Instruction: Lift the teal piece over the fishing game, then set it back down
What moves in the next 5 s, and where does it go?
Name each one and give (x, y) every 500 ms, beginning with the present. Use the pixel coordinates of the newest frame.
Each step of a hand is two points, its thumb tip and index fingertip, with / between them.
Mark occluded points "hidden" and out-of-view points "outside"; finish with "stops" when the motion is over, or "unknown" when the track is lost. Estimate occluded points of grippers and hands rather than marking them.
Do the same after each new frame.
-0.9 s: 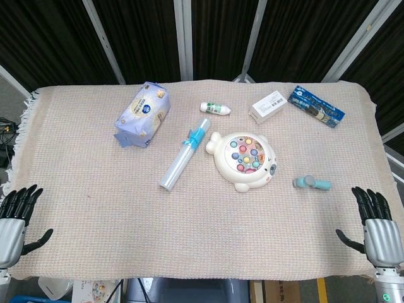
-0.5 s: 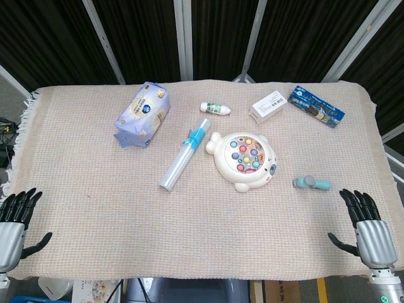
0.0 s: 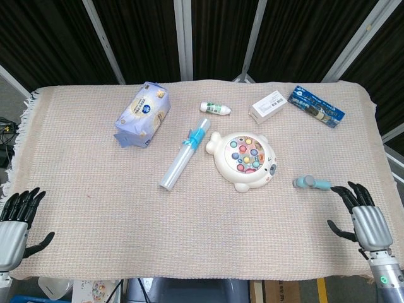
teal toy hammer: (311, 183) (311, 183) (311, 183) (311, 183) (311, 183) (311, 181) (311, 179) (310, 169) (286, 160) (268, 160) (262, 159)
left robot hand: (54, 233)/(45, 192) (61, 230)/(55, 189) (61, 229)/(56, 187) (62, 229)/(57, 187) (61, 229)/(56, 187) (61, 228)/(56, 187) (61, 228)/(56, 187) stops
right robot hand: (328, 220)/(331, 188) (326, 194)/(326, 166) (316, 189)/(314, 170) (312, 189)/(310, 175) (310, 187)/(309, 175) (311, 184)/(311, 174) (311, 183)/(311, 174) (309, 174)/(311, 164) (288, 163)/(286, 154) (271, 163)/(267, 154) (265, 162)/(261, 153)

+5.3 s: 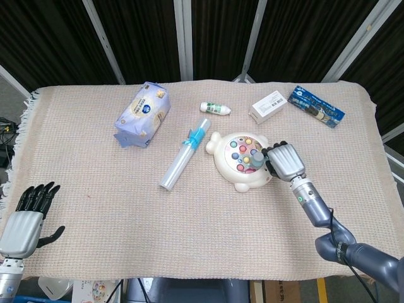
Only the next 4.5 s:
teal toy hammer: (264, 158) (264, 158) (264, 160) (273, 160) (303, 168) (312, 175) (313, 180) (314, 182) (313, 179) (313, 178)
right robot hand: (266, 162)/(263, 153) (267, 160)/(263, 152) (267, 163)/(263, 154) (275, 162)/(273, 154) (302, 172)/(302, 162) (310, 179)/(310, 170) (310, 184)/(310, 174) (310, 188)/(308, 174) (309, 184)/(306, 168) (309, 183)/(306, 167)

